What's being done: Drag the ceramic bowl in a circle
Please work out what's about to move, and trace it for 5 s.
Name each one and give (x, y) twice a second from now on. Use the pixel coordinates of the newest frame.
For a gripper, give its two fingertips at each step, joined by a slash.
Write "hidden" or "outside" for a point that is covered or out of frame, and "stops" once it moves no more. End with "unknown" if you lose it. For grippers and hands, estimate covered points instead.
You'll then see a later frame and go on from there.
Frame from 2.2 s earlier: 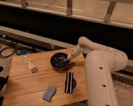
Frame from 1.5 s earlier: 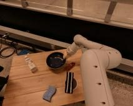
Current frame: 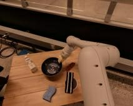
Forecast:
black ceramic bowl: (52, 67) (52, 66) (53, 64) (52, 61) (55, 61) (59, 61) (61, 61) (61, 62) (60, 62) (60, 62) (59, 63)
robot's right gripper: (59, 63)/(60, 62) (60, 61)/(60, 61) (60, 60)/(61, 59) (60, 58)/(61, 58) (63, 56)/(63, 56) (70, 57)/(70, 57) (68, 61)/(68, 61) (65, 59)/(66, 60) (63, 58)/(64, 58) (62, 58)/(63, 58) (60, 57)/(61, 57)

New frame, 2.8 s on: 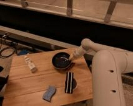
black ceramic bowl: (62, 61) (61, 61) (60, 62) (60, 62) (59, 62) (59, 63) (58, 63) (57, 63) (57, 64) (56, 64) (55, 63)
robot's right gripper: (70, 60)/(70, 60) (66, 60)/(66, 60) (64, 59)/(64, 59) (63, 58)/(64, 58) (60, 57)/(60, 57) (58, 58)/(59, 58) (60, 63)/(61, 64) (66, 64)/(69, 64) (65, 63)/(66, 63) (62, 62)/(66, 62) (62, 60)/(64, 60)

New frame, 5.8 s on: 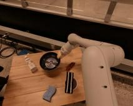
black ceramic bowl: (50, 62) (50, 62) (49, 61) (49, 61) (49, 61) (48, 61) (52, 61) (57, 62) (55, 68) (54, 70) (55, 69)
robot's right gripper: (58, 58)/(59, 58) (57, 57)/(58, 57) (54, 62)/(55, 61) (54, 62)/(55, 61) (55, 60)/(56, 60) (56, 58)/(58, 58) (59, 58)/(60, 58) (64, 58)/(66, 59) (63, 64)/(65, 64) (58, 67)/(60, 67) (50, 64)/(52, 63)

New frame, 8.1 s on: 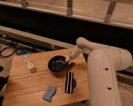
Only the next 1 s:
black ceramic bowl: (58, 65) (56, 63) (54, 62)
robot's right gripper: (66, 62)/(67, 62) (64, 60)/(65, 60) (62, 59)/(63, 59)

